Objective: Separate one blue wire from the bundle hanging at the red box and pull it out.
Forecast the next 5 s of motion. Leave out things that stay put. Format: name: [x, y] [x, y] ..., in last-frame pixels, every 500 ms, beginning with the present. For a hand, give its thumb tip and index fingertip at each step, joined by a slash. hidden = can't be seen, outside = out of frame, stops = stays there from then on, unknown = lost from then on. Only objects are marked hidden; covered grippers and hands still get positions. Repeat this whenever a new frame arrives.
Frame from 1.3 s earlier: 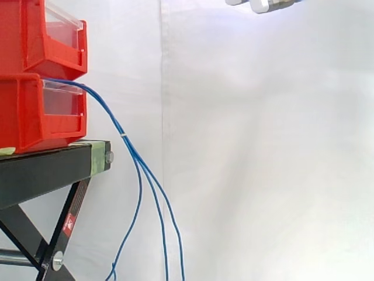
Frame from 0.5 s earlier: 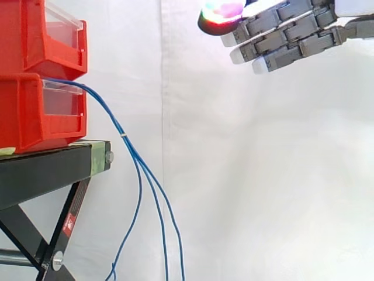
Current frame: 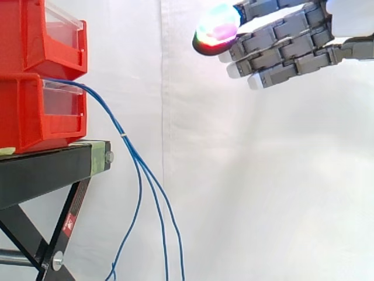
five-fingered robot hand: [243, 0]/[203, 37] [239, 26]/[196, 66] [235, 52]/[190, 94] [232, 77]/[183, 123] [206, 97]/[162, 139] [180, 116]/[141, 156] [154, 147]/[120, 184] [141, 156]/[108, 196] [132, 147]/[101, 188] [119, 139]/[94, 176] [107, 130]/[87, 165]

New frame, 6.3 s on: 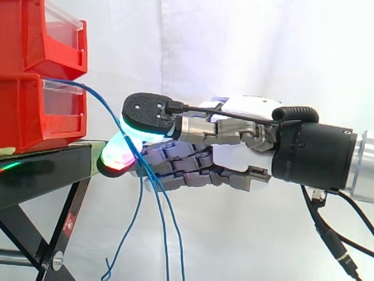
blue wire: [146, 170] [146, 169] [146, 169] [146, 169] [145, 167] [144, 165] [143, 164] [149, 164] [156, 165] [171, 165] [188, 166]
blue wire with tape marker: [149, 169] [149, 168] [149, 168] [149, 167] [148, 165] [147, 164] [147, 162] [153, 164] [160, 166] [176, 163] [194, 159]
blue wire with hooked end: [138, 164] [138, 164] [138, 163] [137, 163] [136, 161] [135, 159] [134, 157] [142, 159] [150, 160] [155, 156] [159, 150]
five-fingered robot hand: [126, 125]/[108, 159] [124, 127]/[108, 158] [122, 128]/[108, 157] [119, 130]/[108, 157] [118, 127]/[105, 153] [116, 124]/[103, 149] [115, 121]/[100, 146] [120, 120]/[104, 148] [124, 118]/[108, 151] [125, 118]/[110, 152] [125, 118]/[112, 153]

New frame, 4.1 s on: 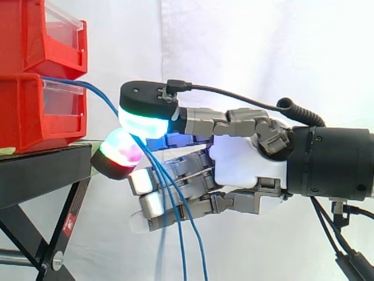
blue wire: [158, 165] [175, 166] [192, 166] [204, 159] [212, 142] [224, 129] [236, 116] stops
blue wire with tape marker: [161, 166] [179, 162] [197, 159] [212, 148] [222, 128] [231, 114] [240, 101] stops
blue wire with hooked end: [151, 160] [155, 155] [159, 149] [163, 136] [165, 114] [171, 100] [178, 86] [179, 84] [180, 86] [172, 103] [178, 100]
five-fingered robot hand: [125, 118]/[109, 151] [125, 118]/[110, 152] [125, 118]/[112, 153] [126, 110]/[116, 146] [130, 93]/[123, 125] [141, 83]/[137, 113] [153, 74]/[150, 101] [156, 73]/[153, 99] [157, 74]/[153, 100] [164, 97]/[153, 99] [160, 81]/[153, 100]

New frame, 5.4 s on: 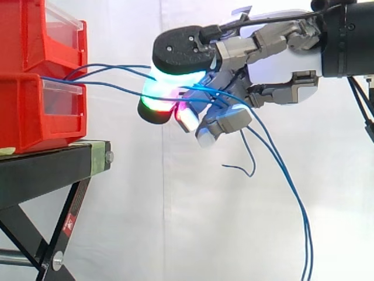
blue wire: [238, 118] [239, 117] [240, 115] [243, 112] [246, 109] [248, 105] [246, 98] [246, 96] [247, 97] [246, 101] [245, 104]
blue wire with tape marker: [238, 100] [240, 100] [240, 99] [231, 107] [222, 116] [189, 134] [121, 165] [93, 176] [93, 173] [92, 170] [93, 169]
blue wire with hooked end: [178, 100] [180, 100] [191, 95] [190, 92] [189, 88] [188, 84] [189, 79] [191, 77] [194, 76] [199, 80] [200, 81]
five-fingered robot hand: [159, 73]/[153, 100] [154, 57]/[156, 101] [154, 60]/[160, 100] [160, 71]/[160, 95] [167, 82]/[161, 91] [170, 79]/[163, 85] [167, 53]/[165, 79] [165, 41]/[166, 77] [164, 39]/[168, 78] [167, 49]/[174, 85] [170, 63]/[176, 87]

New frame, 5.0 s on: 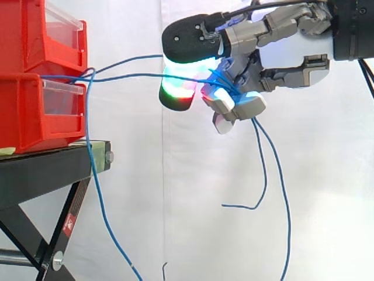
blue wire: [245, 104] [245, 103] [246, 103] [247, 103] [247, 102] [247, 101] [248, 103] [245, 100] [230, 102] [221, 105] [223, 116]
blue wire with tape marker: [93, 169] [93, 169] [95, 169] [97, 169] [98, 169] [99, 169] [99, 169] [95, 168] [77, 170] [58, 169] [66, 166]
blue wire with hooked end: [200, 81] [200, 81] [202, 79] [204, 78] [205, 76] [205, 75] [206, 76] [204, 72] [194, 90] [152, 157] [147, 163]
five-fingered robot hand: [170, 63]/[176, 87] [165, 34]/[176, 87] [165, 42]/[176, 87] [165, 49]/[176, 87] [166, 51]/[176, 86] [166, 51]/[175, 85] [168, 57]/[176, 87] [166, 53]/[174, 83] [165, 45]/[169, 76] [166, 43]/[165, 73] [172, 59]/[171, 88]

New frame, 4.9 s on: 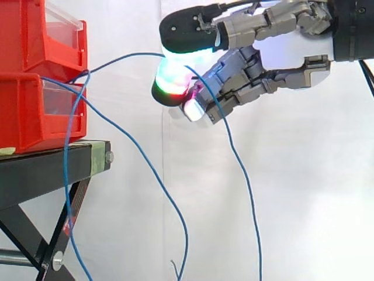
blue wire: [223, 115] [224, 121] [217, 134] [214, 156] [220, 128] [221, 121] stops
blue wire with tape marker: [65, 166] [70, 164] [75, 163] [77, 162] [97, 161] stops
blue wire with hooked end: [149, 162] [141, 165] [127, 169] [101, 170] [98, 170] stops
five-fingered robot hand: [169, 53]/[168, 83] [182, 82]/[182, 109] [202, 123]/[202, 148] [226, 166]/[225, 191] [203, 109]/[197, 139] [197, 95]/[190, 125] stops

